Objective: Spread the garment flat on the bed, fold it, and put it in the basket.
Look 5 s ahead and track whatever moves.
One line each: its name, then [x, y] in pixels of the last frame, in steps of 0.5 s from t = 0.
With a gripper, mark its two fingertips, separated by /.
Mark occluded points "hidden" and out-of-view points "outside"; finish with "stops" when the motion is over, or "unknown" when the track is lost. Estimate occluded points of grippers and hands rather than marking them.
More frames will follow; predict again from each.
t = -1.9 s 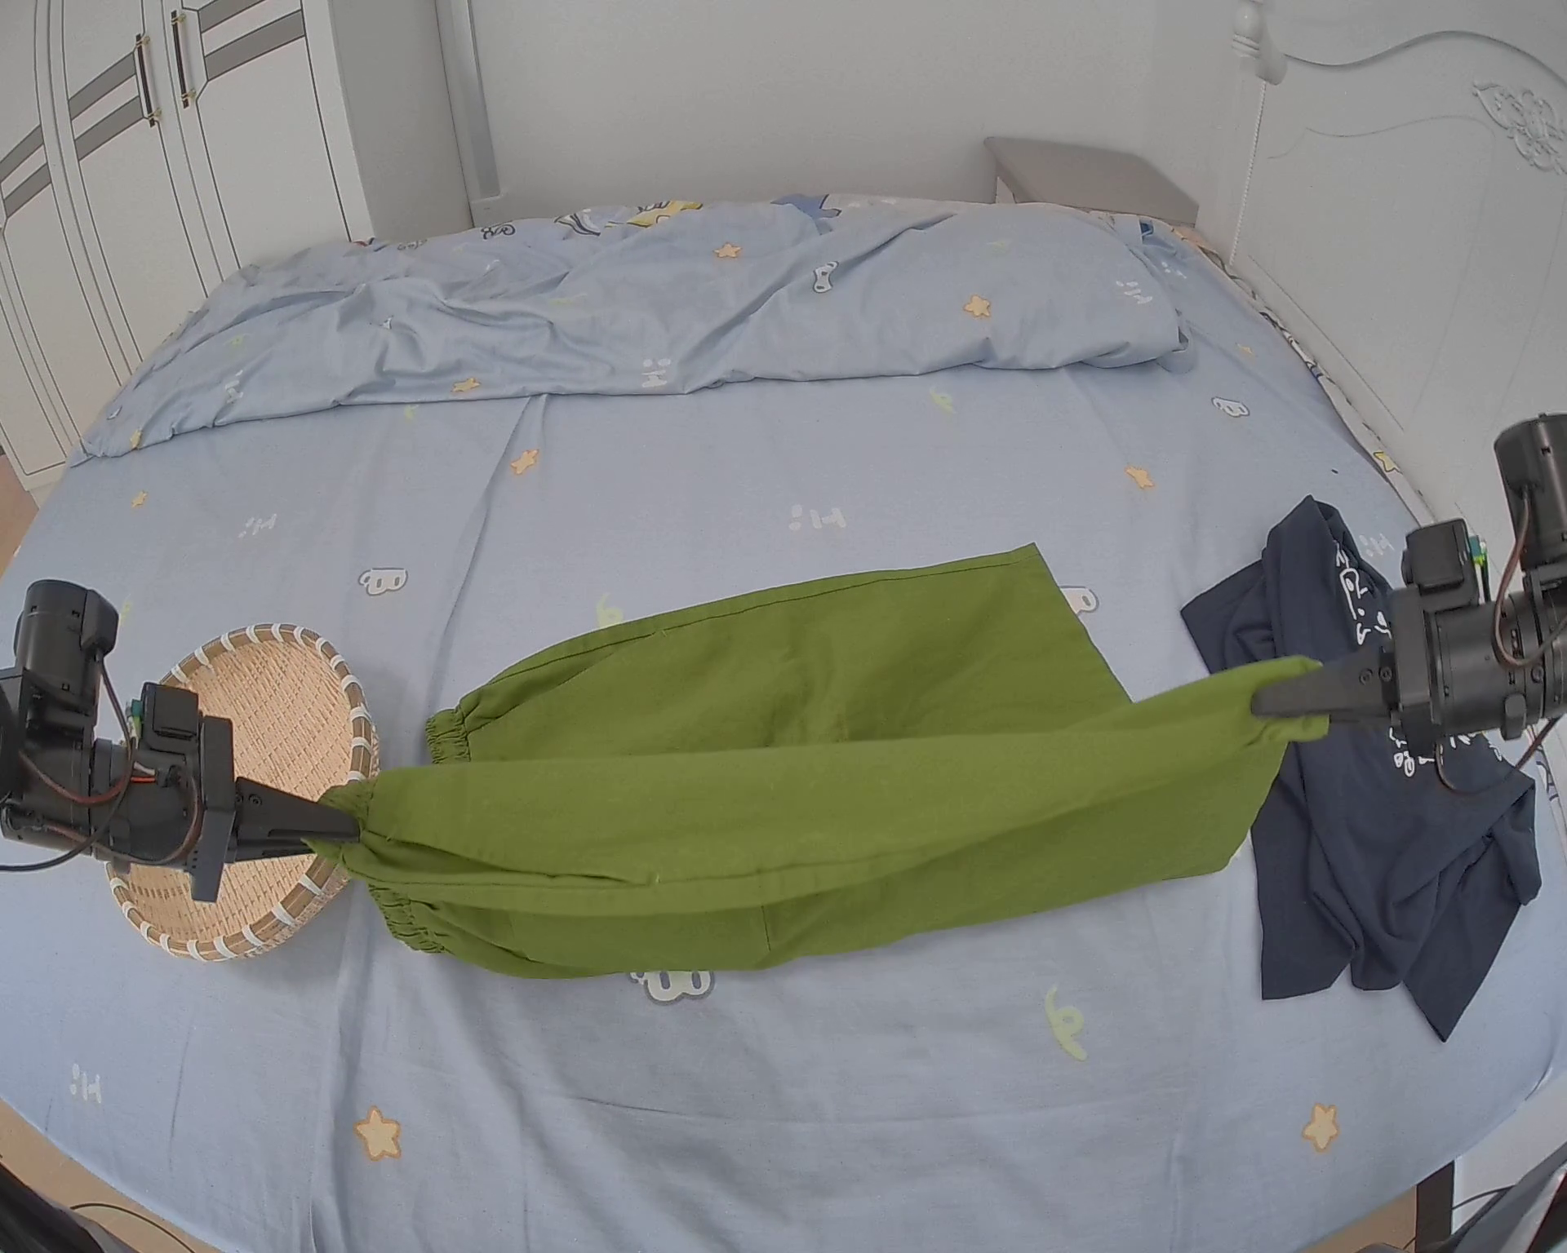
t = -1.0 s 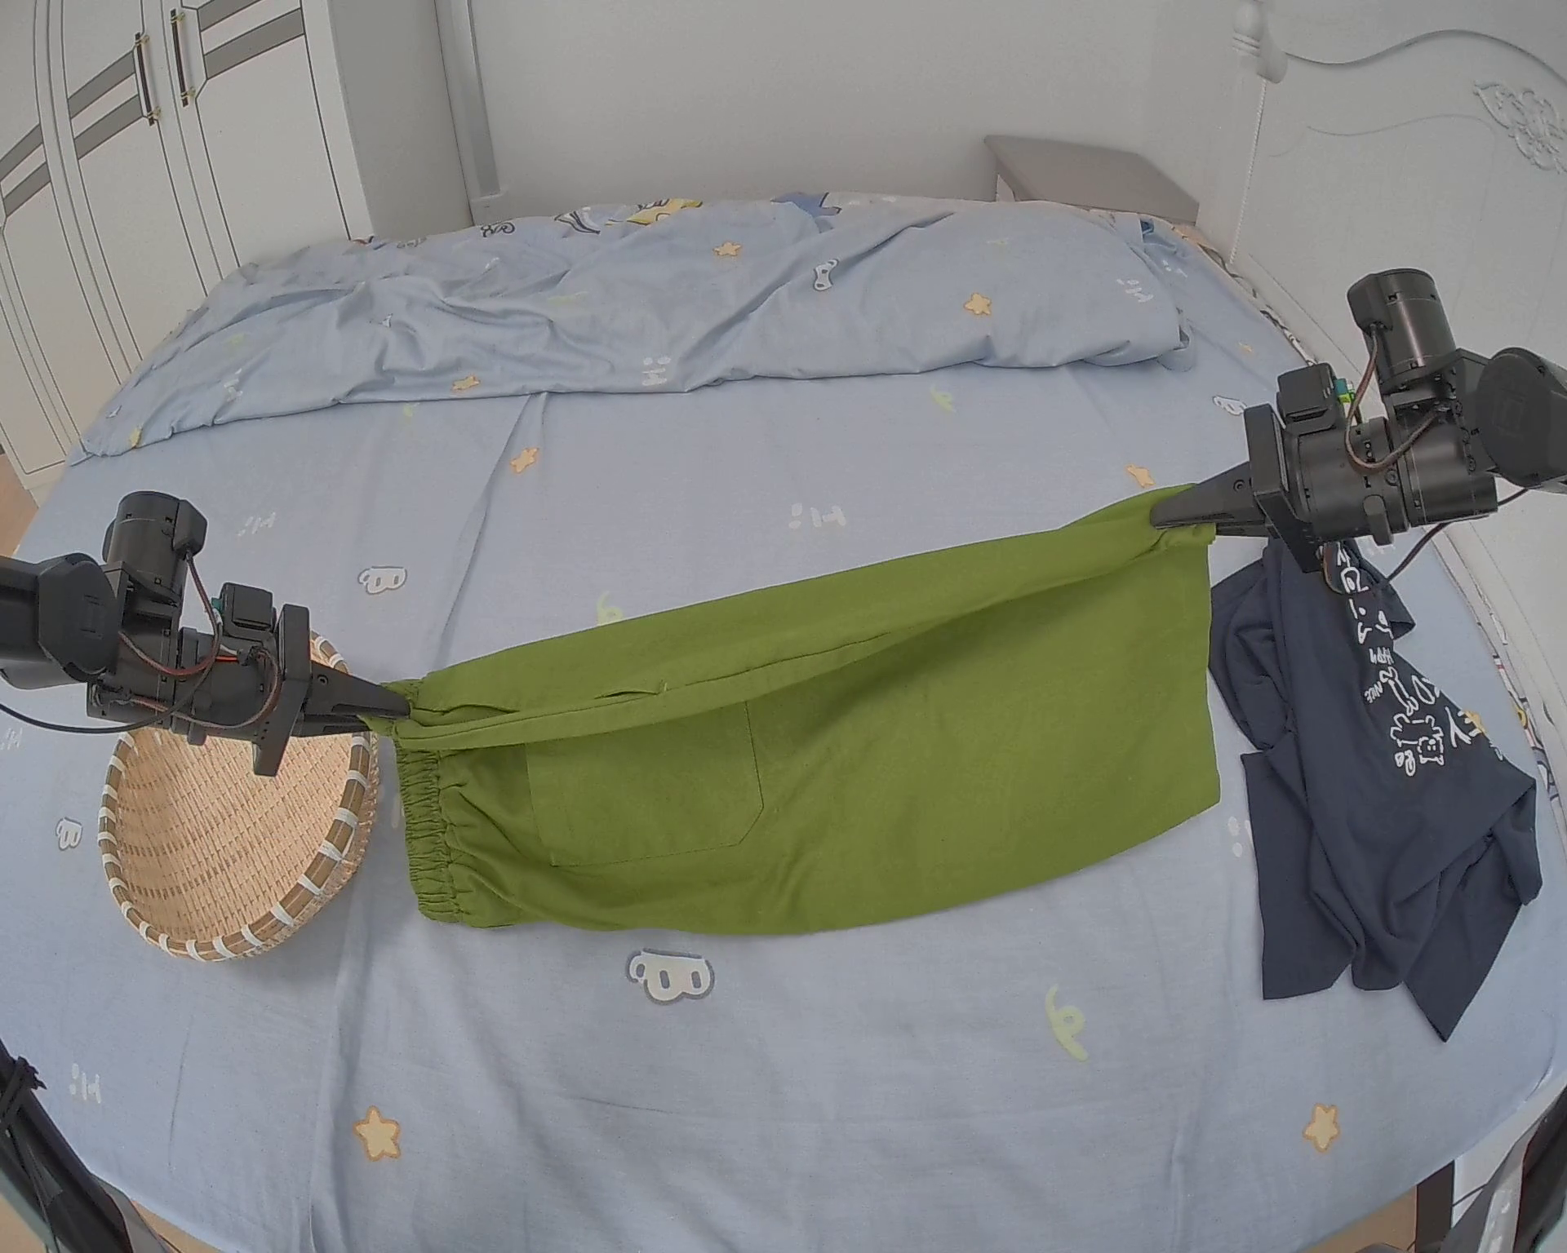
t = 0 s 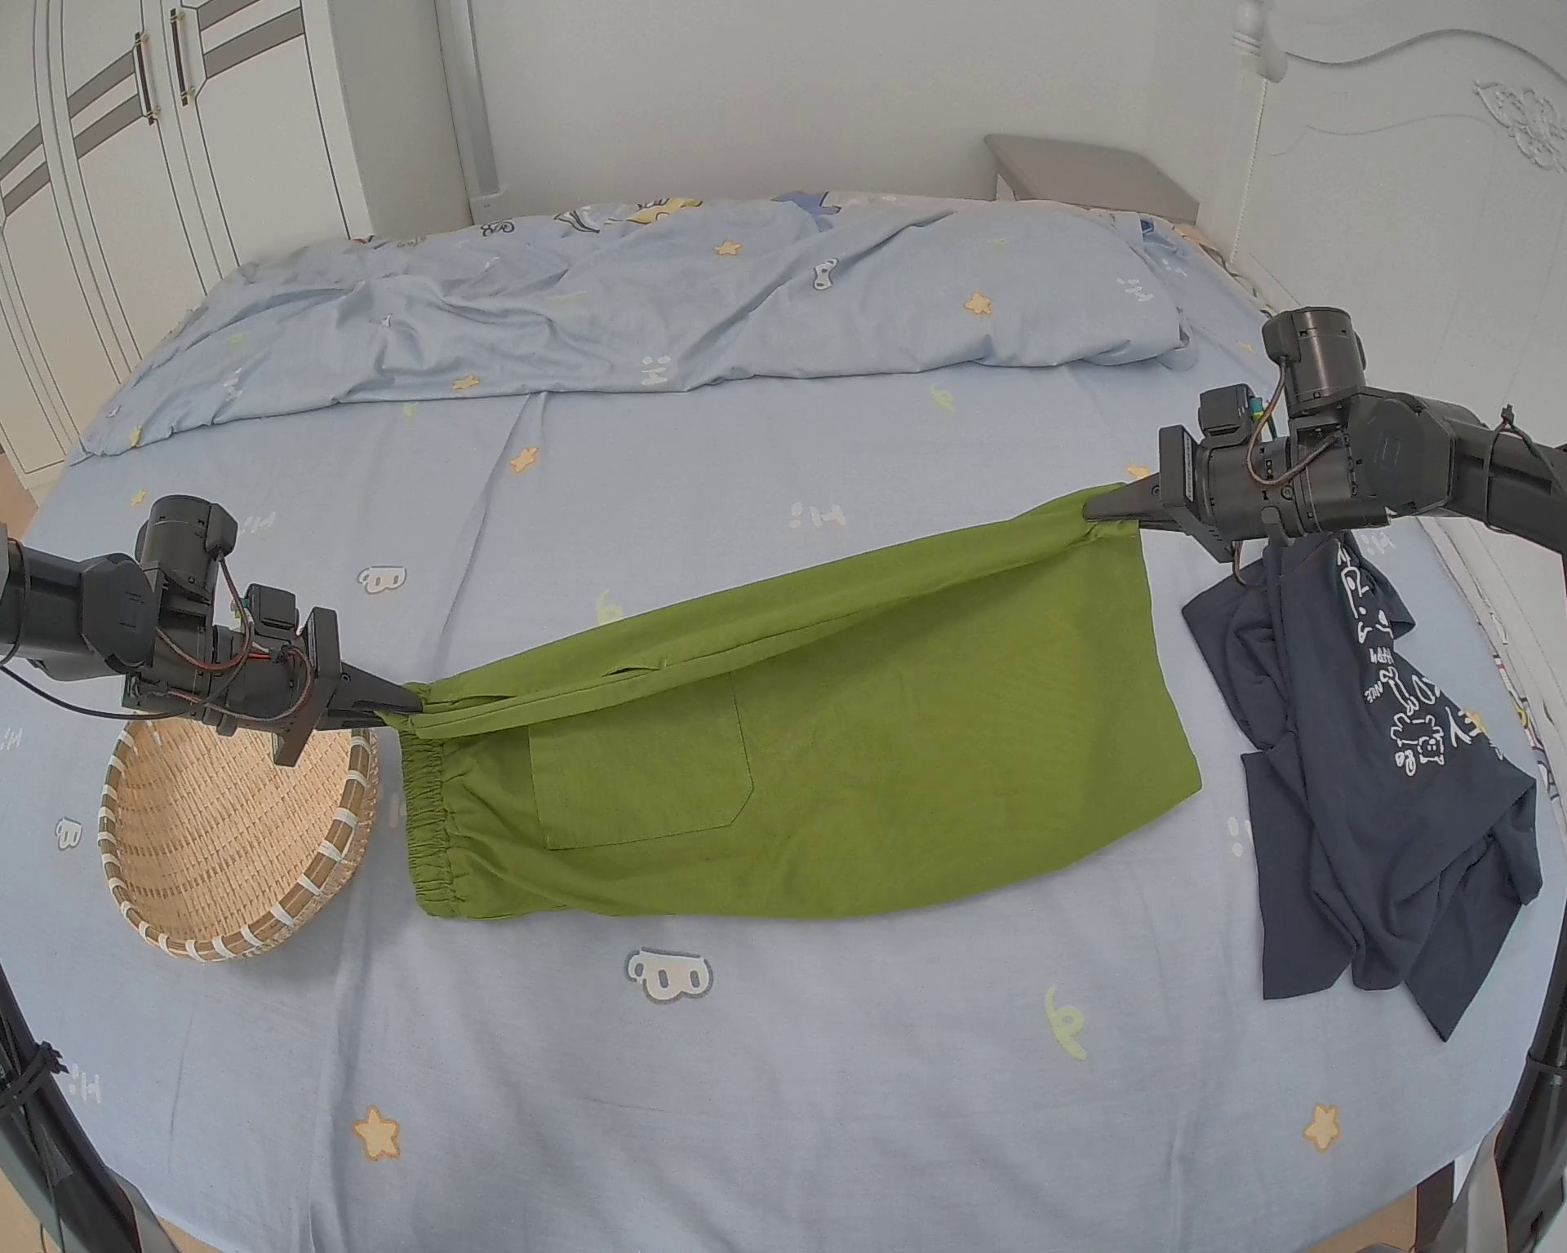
green shorts: [810, 729] [804, 735] [793, 743] [788, 744] stops
round wicker basket: [238, 791] [233, 791] [220, 791] [213, 792] [211, 793] [211, 793] [211, 793] [206, 787] [201, 779] stops
robot's left gripper: [402, 705]/[408, 698] [406, 704]/[411, 697] [419, 718]/[450, 677] [415, 715]/[466, 634] [435, 644]/[478, 556] [424, 709]/[470, 625] [409, 798]/[466, 755] [421, 817]/[484, 779] [446, 814]/[504, 766] [482, 803]/[492, 793] [473, 788]/[480, 777]
robot's right gripper: [1089, 515]/[1095, 519] [1061, 545]/[1085, 560] [1029, 559]/[1096, 599] [1029, 573]/[1095, 613] [1040, 605]/[1107, 644] [1086, 628]/[1150, 673] [1125, 642]/[1184, 688] [1134, 636]/[1193, 681] [1135, 634]/[1194, 680] [1135, 635]/[1194, 682] [1137, 655]/[1197, 700]

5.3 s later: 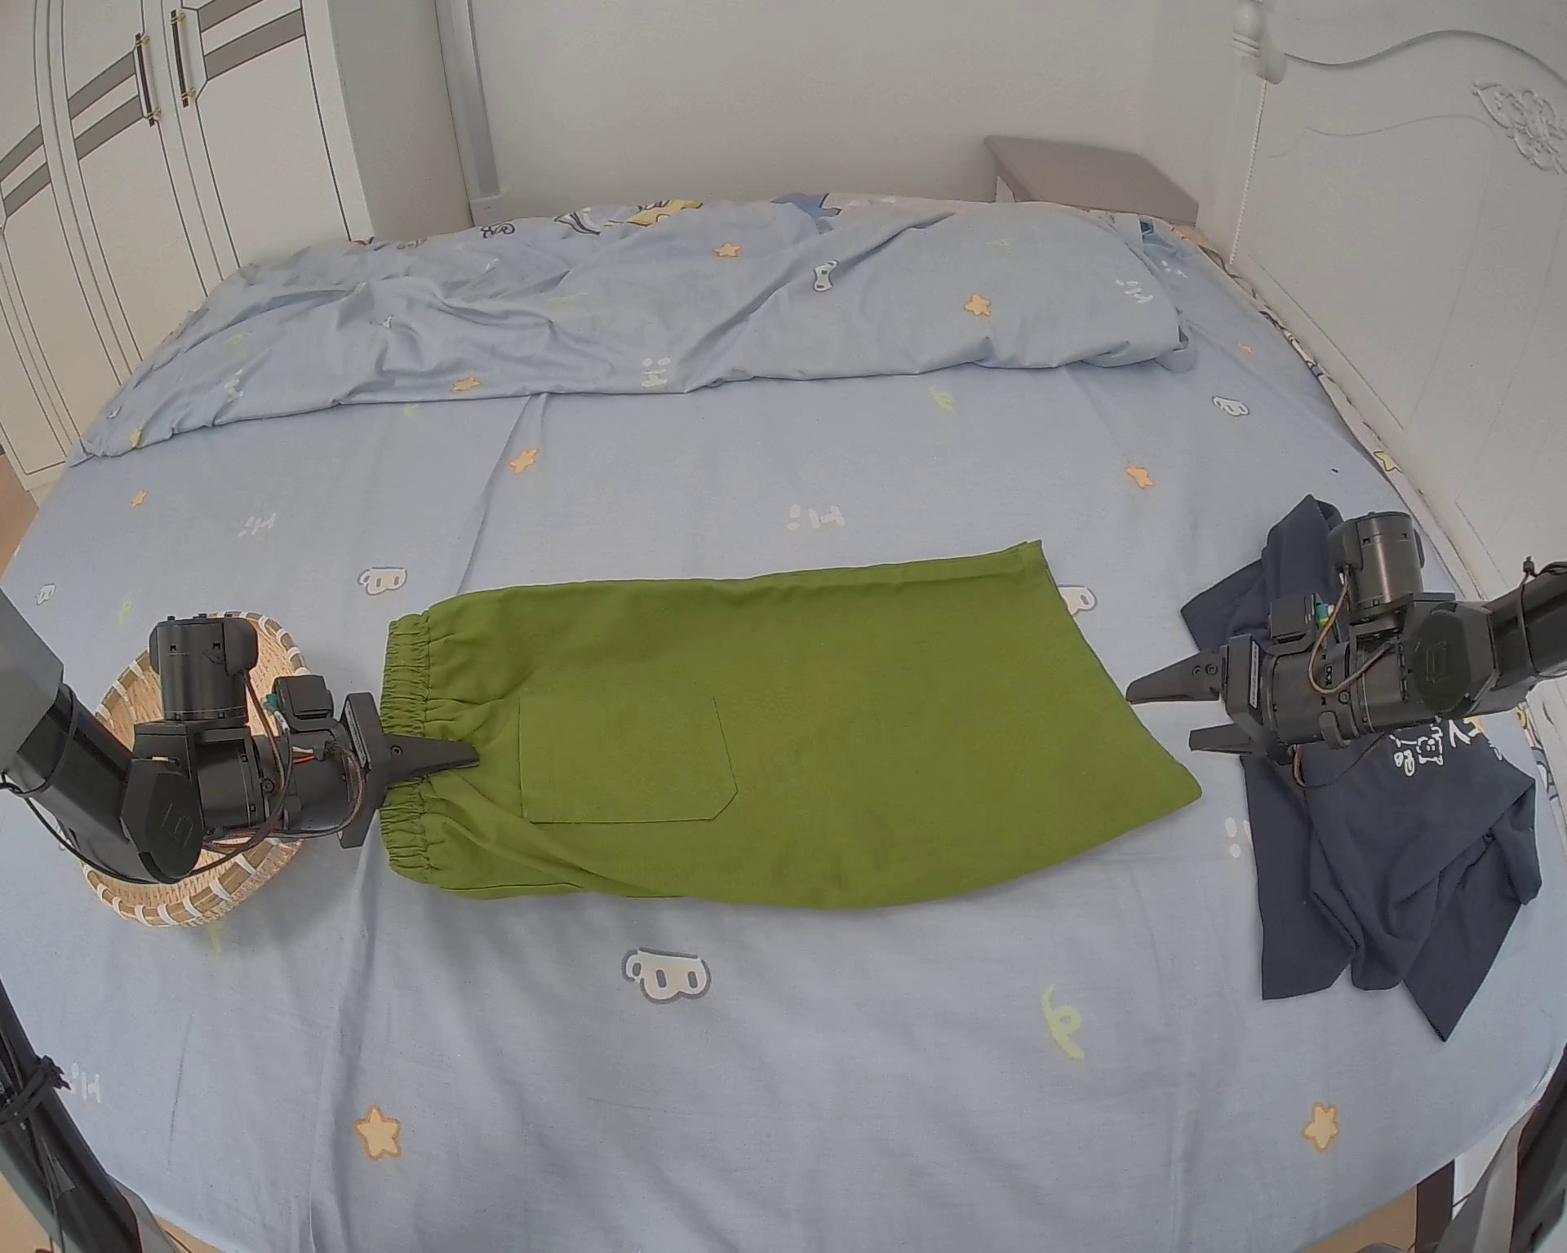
green shorts: [774, 734] [766, 732] [766, 732] [764, 732] [761, 817] [757, 903] [754, 989] [749, 996] [683, 973] [678, 963] [736, 966]
robot's left gripper: [456, 757]/[462, 746] [449, 746]/[454, 735] [449, 746]/[454, 735] [447, 750]/[452, 739] [426, 795]/[431, 781] [372, 929]/[379, 922] [364, 980]/[371, 975] [361, 975]/[369, 970] [294, 912]/[307, 909] [303, 832]/[319, 833] [478, 824]/[502, 828]
robot's right gripper: [1124, 698]/[1184, 741] [1093, 745]/[1147, 791] [1074, 756]/[1119, 811] [1101, 789]/[1104, 794] [1135, 806]/[1139, 811] [1160, 997]/[1164, 1000] [1149, 1083]/[1152, 1084] [1140, 1066]/[1188, 1072] [1225, 828]/[1275, 845] [1273, 745]/[1318, 763] [1276, 753]/[1324, 767]

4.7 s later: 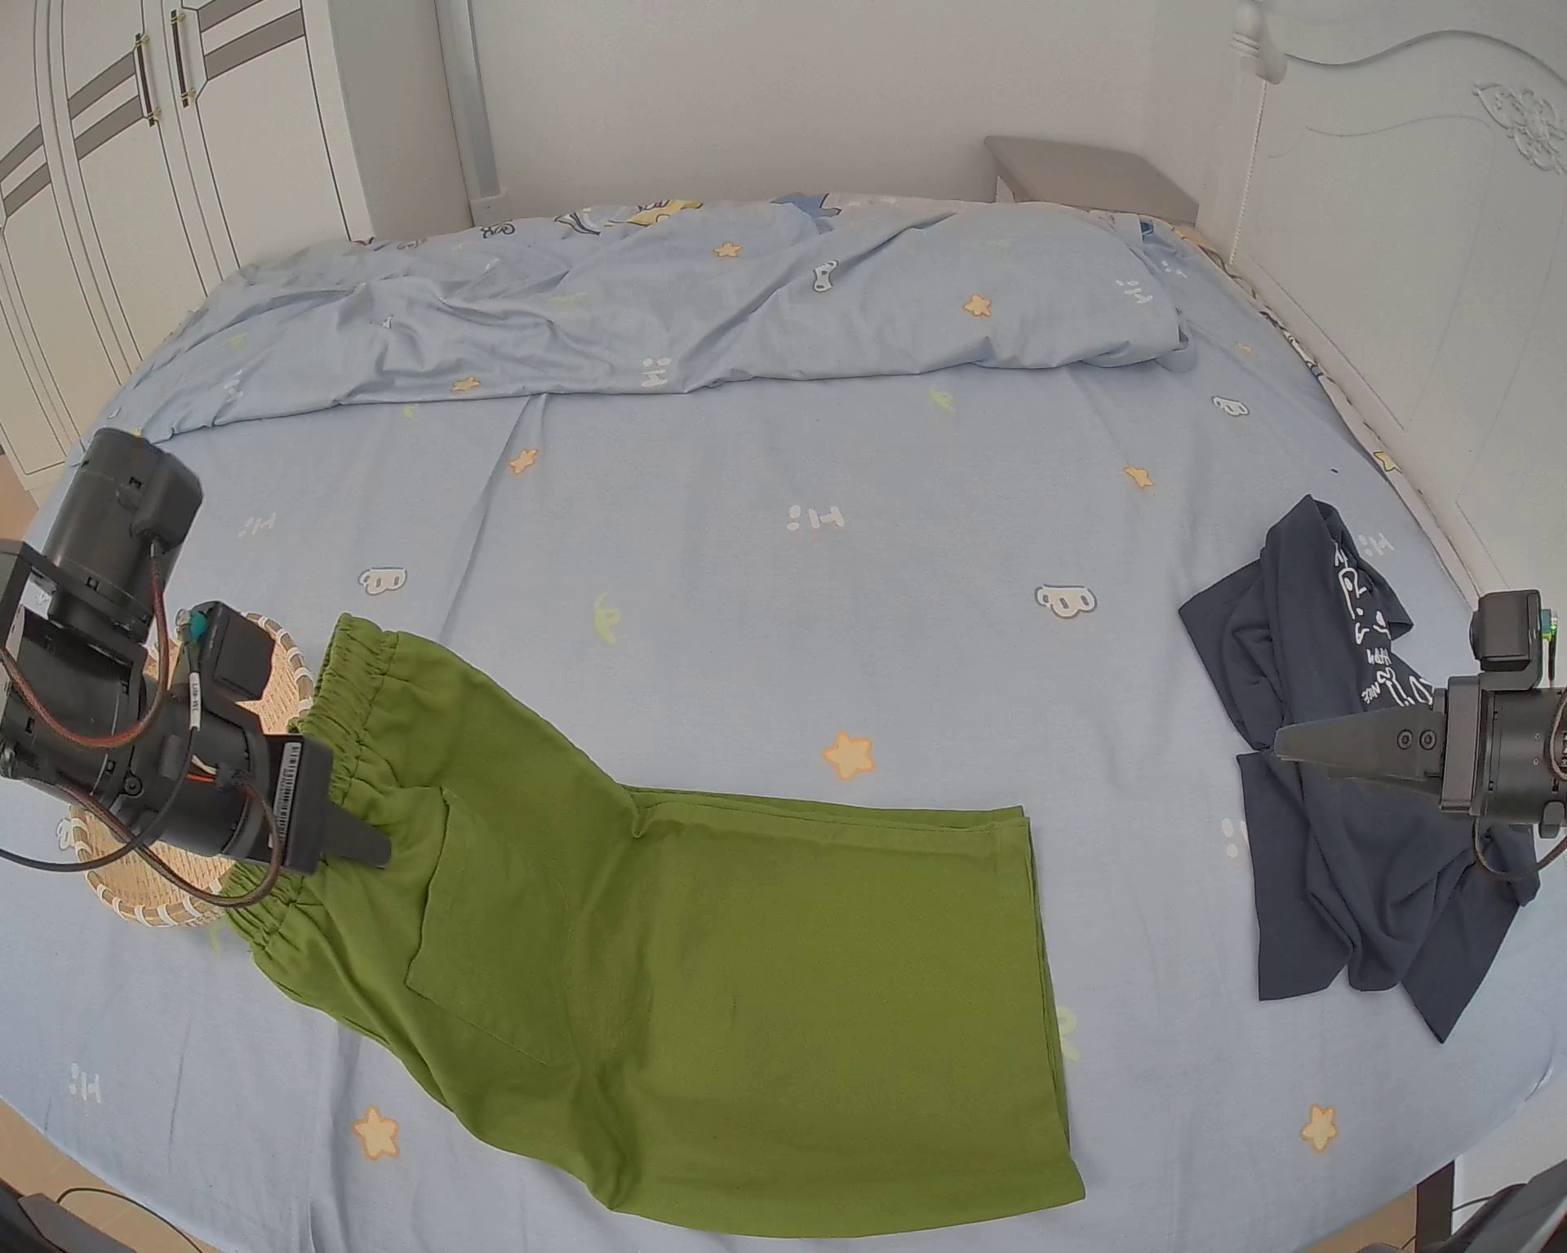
green shorts: [693, 962] [764, 969] [807, 994] [836, 1009] [844, 1010] [847, 1011] [826, 987] [791, 947] [756, 907] [690, 857] [678, 839]
robot's left gripper: [362, 833]/[381, 835] [594, 858]/[622, 861] [848, 928]/[879, 926] [863, 954]/[1030, 932] [789, 905]/[951, 836] [576, 945]/[660, 919] [651, 1002]/[736, 971] [725, 1022]/[776, 1000] [702, 916]/[710, 911] [620, 811]/[627, 807] [603, 796]/[612, 792]
robot's right gripper: [1274, 747]/[1321, 763] [1274, 754]/[1325, 768] [1270, 759]/[1322, 771] [1269, 760]/[1321, 772] [1262, 774]/[1313, 782] [1253, 813]/[1299, 806] [1257, 823]/[1300, 809] [1256, 828]/[1299, 813] [1254, 755]/[1298, 754] [1224, 731]/[1277, 739] [1221, 738]/[1275, 745]

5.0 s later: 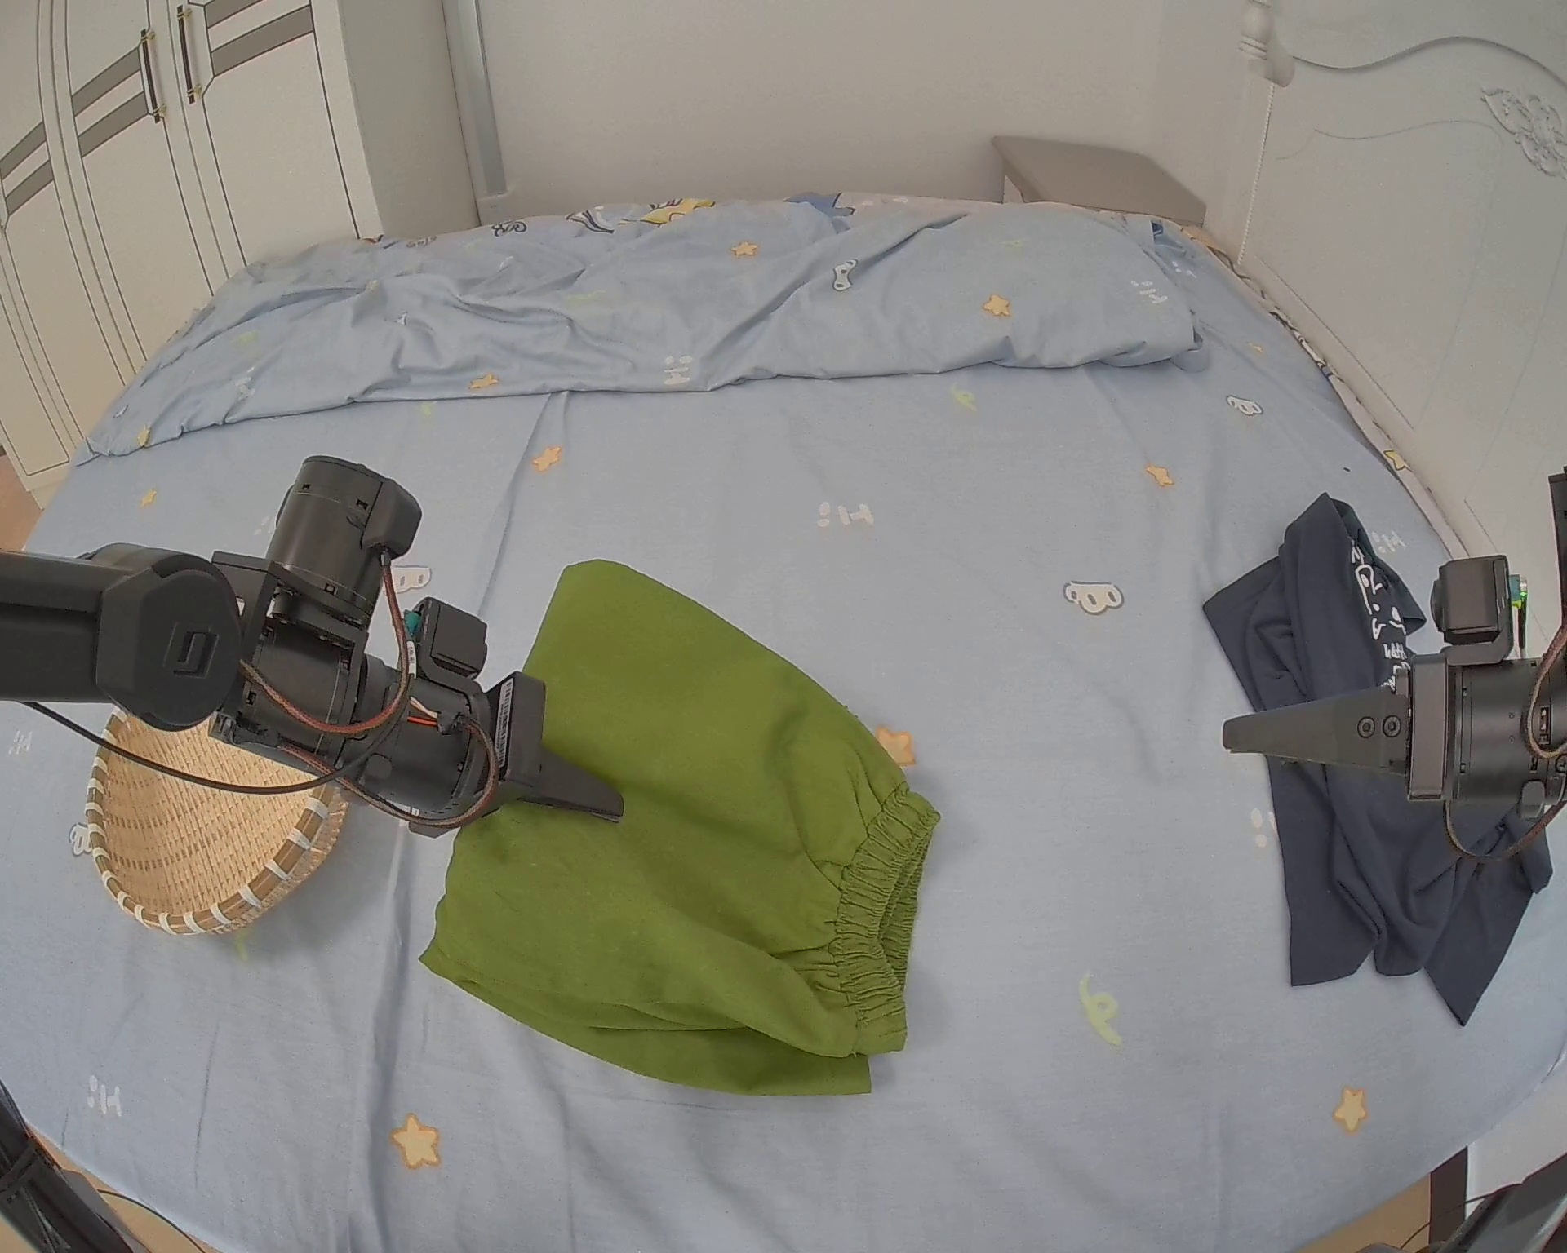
green shorts: [678, 839] [693, 847] [670, 794] [576, 679] [493, 658] [450, 728] [417, 784] stops
round wicker basket: [220, 776] [306, 795] [362, 816] [384, 825] [384, 820] [384, 813] stops
robot's left gripper: [603, 796]/[612, 792] [609, 810]/[619, 807] [649, 816]/[658, 816] [554, 552]/[563, 549] [335, 559]/[341, 554] [323, 754]/[328, 748] [339, 789]/[350, 777] [254, 827]/[341, 761] [115, 783]/[209, 735] outside/[31, 975] [56, 1039]/[142, 1086]
robot's right gripper: [1221, 738]/[1275, 745] [1221, 739]/[1274, 745] [1225, 735]/[1276, 741] [1230, 728]/[1281, 735] [1229, 731]/[1279, 737] [1229, 743]/[1278, 745] [1226, 758]/[1273, 756] [1224, 759]/[1273, 757] [1349, 911]/[1393, 863] [1465, 1153]/[1502, 1058] [1507, 1160]/[1551, 1075]

